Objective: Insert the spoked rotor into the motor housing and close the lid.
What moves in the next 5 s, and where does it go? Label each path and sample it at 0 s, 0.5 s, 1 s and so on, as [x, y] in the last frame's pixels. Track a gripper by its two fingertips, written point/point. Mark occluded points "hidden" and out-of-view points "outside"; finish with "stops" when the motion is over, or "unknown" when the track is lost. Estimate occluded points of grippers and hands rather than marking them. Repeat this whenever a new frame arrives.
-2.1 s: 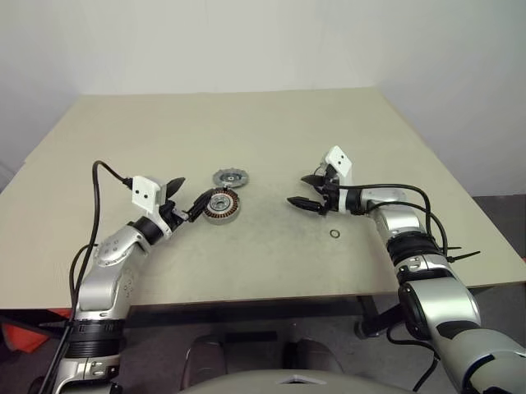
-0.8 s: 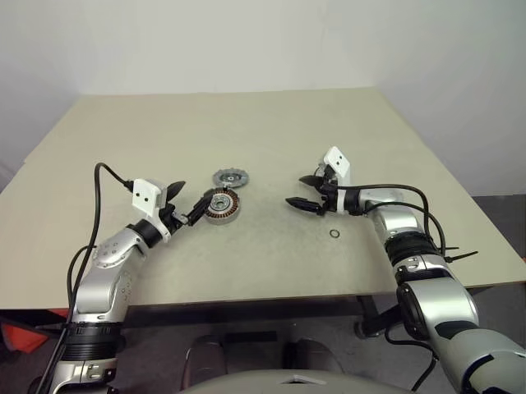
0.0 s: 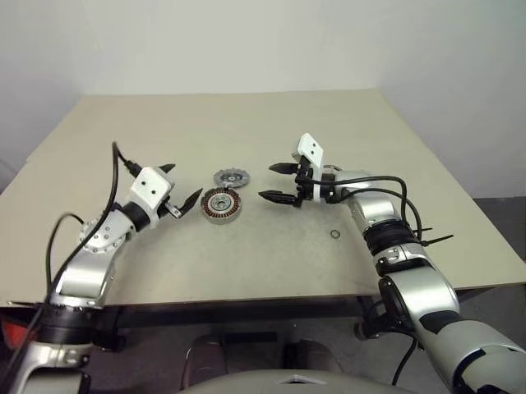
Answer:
motor housing with copper coils: [221, 206] [221, 206] [221, 206] [221, 206] [222, 206] [227, 205] [227, 205] [228, 203] [232, 202] [255, 205] [272, 207]
gray motor lid: [232, 178] [232, 178] [232, 178] [232, 178] [233, 178] [238, 178] [237, 178] [233, 177] [238, 178] [261, 180] [279, 182]
spoked metal rotor: [330, 181] [330, 181] [331, 181] [332, 181] [333, 182] [336, 183] [336, 183] [337, 183] [340, 185] stops
small dark ring washer: [334, 234] [335, 234] [335, 234] [336, 234] [337, 234] [340, 236] [340, 236] [341, 236] [343, 237] stops
left gripper: [175, 165]/[202, 189] [199, 174]/[208, 207] [215, 187]/[208, 224] [213, 183]/[198, 219] [223, 188]/[207, 224] [221, 188]/[204, 222] [228, 190]/[214, 218] [222, 196]/[215, 209] [226, 197]/[219, 208] [248, 198]/[241, 209] [265, 201]/[258, 212]
right gripper: [269, 168]/[258, 194] [284, 158]/[271, 183] [296, 149]/[281, 174] [298, 143]/[282, 167] [302, 137]/[283, 160] [305, 135]/[285, 157] [305, 134]/[286, 156] [307, 133]/[287, 155] [308, 133]/[287, 154] [311, 132]/[290, 153] [319, 129]/[296, 149]

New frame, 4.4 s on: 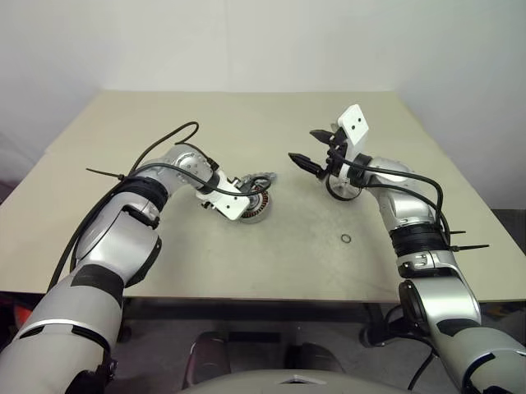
motor housing with copper coils: [251, 204] [268, 207] [285, 209] [289, 212] [289, 212] [284, 212] stops
gray motor lid: [258, 180] [275, 182] [292, 184] [297, 184] [297, 184] [291, 184] stops
spoked metal rotor: [343, 185] [343, 185] [343, 185] [343, 185] [343, 185] [337, 183] [337, 183] [337, 183] [330, 181] stops
small dark ring washer: [346, 238] [346, 238] [346, 238] [346, 238] [346, 238] [340, 236] hidden [339, 236] [334, 234] [320, 221] [285, 191]
left gripper: [244, 198]/[238, 209] [262, 200]/[255, 211] [279, 203]/[272, 214] [281, 195]/[265, 223] [266, 186]/[263, 214] [234, 170]/[249, 189] [214, 172]/[233, 186] [211, 171]/[231, 185] [210, 170]/[229, 184] stops
right gripper: [309, 132]/[288, 154] [317, 129]/[295, 150] [326, 127]/[301, 146] [327, 129]/[302, 149] [321, 144]/[298, 164] [332, 175]/[315, 197] [339, 207]/[327, 231] [347, 222]/[335, 248] [334, 225]/[329, 241] [319, 216]/[315, 223] [285, 186]/[282, 194]

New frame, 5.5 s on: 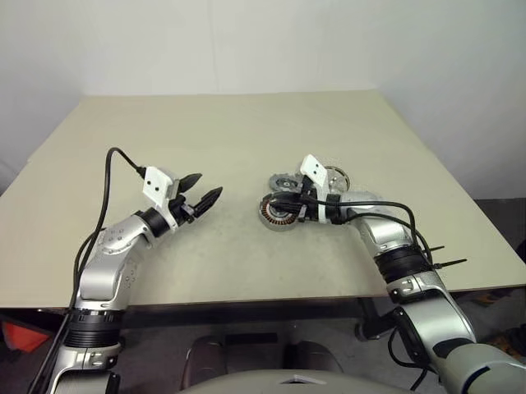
left gripper: [202, 174]/[223, 187] [201, 172]/[223, 185] [201, 172]/[222, 185] [201, 172]/[221, 185] [200, 172]/[221, 185] [200, 172]/[221, 185] [200, 174]/[221, 186] [208, 179]/[228, 191] [208, 184]/[228, 196] stops
right gripper: [271, 197]/[269, 204] [275, 203]/[271, 210] [276, 202]/[273, 210] [272, 197]/[270, 205] [271, 191]/[271, 197] [278, 179]/[279, 184] [295, 164]/[298, 168] [343, 160]/[347, 166] [348, 179]/[350, 182] [342, 180]/[344, 184] [336, 181]/[338, 185]

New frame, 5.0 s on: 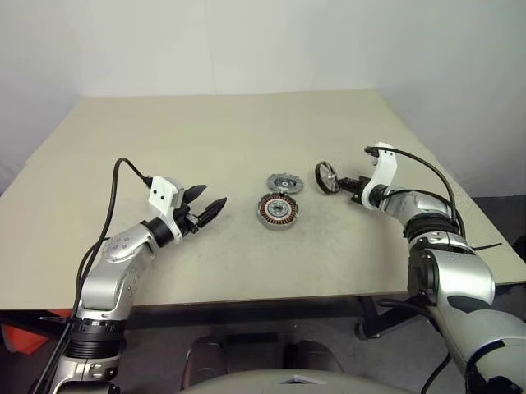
spoked metal rotor: [327, 178] [319, 169] [294, 178] [284, 204] [279, 205] [281, 205] [280, 208] [279, 209] stops
right gripper: [336, 181]/[338, 185] [329, 170]/[330, 173] [302, 169]/[303, 172] [289, 190]/[291, 195] [284, 193]/[287, 196] [286, 193]/[288, 196] [291, 189]/[288, 196] [291, 186]/[287, 195] [290, 185]/[287, 195] [289, 184]/[286, 195] [287, 185]/[291, 198]

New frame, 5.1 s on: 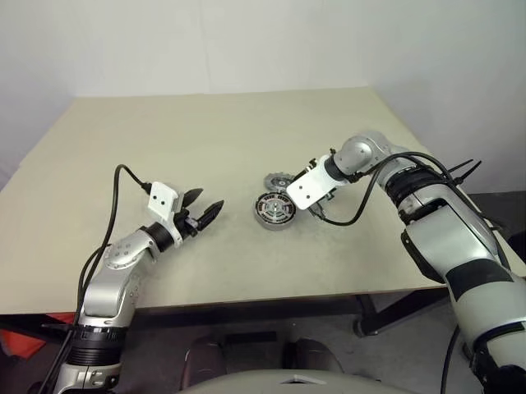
motor housing with copper coils: [275, 211] [275, 211] [274, 209] [272, 204] [270, 200] [270, 199] [270, 199] [269, 198] [260, 196] [250, 195] [246, 200]
gray motor lid: [281, 183] [281, 183] [285, 184] [294, 185] [304, 187] [306, 188] [305, 188] [303, 188] [293, 190] [286, 199] [287, 204]
spoked metal rotor: [275, 209] [275, 209] [274, 206] [272, 201] [270, 196] [270, 195] [270, 195] [269, 195] [262, 193] [252, 192] [247, 197]
right gripper: [286, 185]/[292, 199] [288, 196]/[293, 206] [289, 201]/[295, 212] [288, 197]/[297, 214] [288, 194]/[300, 215] [286, 193]/[297, 215] [283, 194]/[292, 214] [280, 194]/[288, 213] [269, 191]/[274, 210] [254, 190]/[251, 207] [247, 189]/[245, 208]

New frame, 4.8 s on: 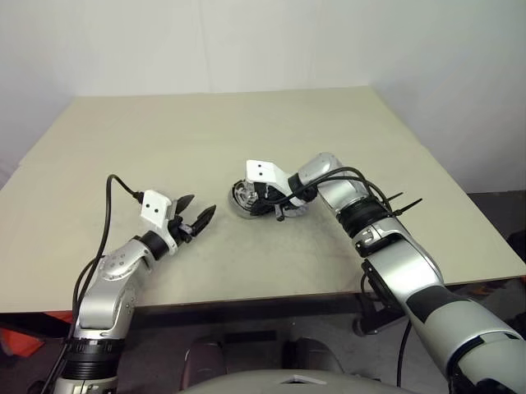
gray motor lid: [289, 203] [282, 206] [284, 208] [285, 208] [285, 208] [283, 202] [281, 197] [266, 209] [266, 221] stops
right gripper: [251, 193]/[249, 212] [242, 183]/[240, 201] [266, 185]/[269, 192] [275, 214]/[280, 218] [275, 220]/[279, 224] [272, 204]/[275, 209] [267, 190]/[271, 194] [254, 183]/[258, 188] [242, 183]/[243, 191] [264, 179]/[254, 198] [274, 199]/[265, 220]

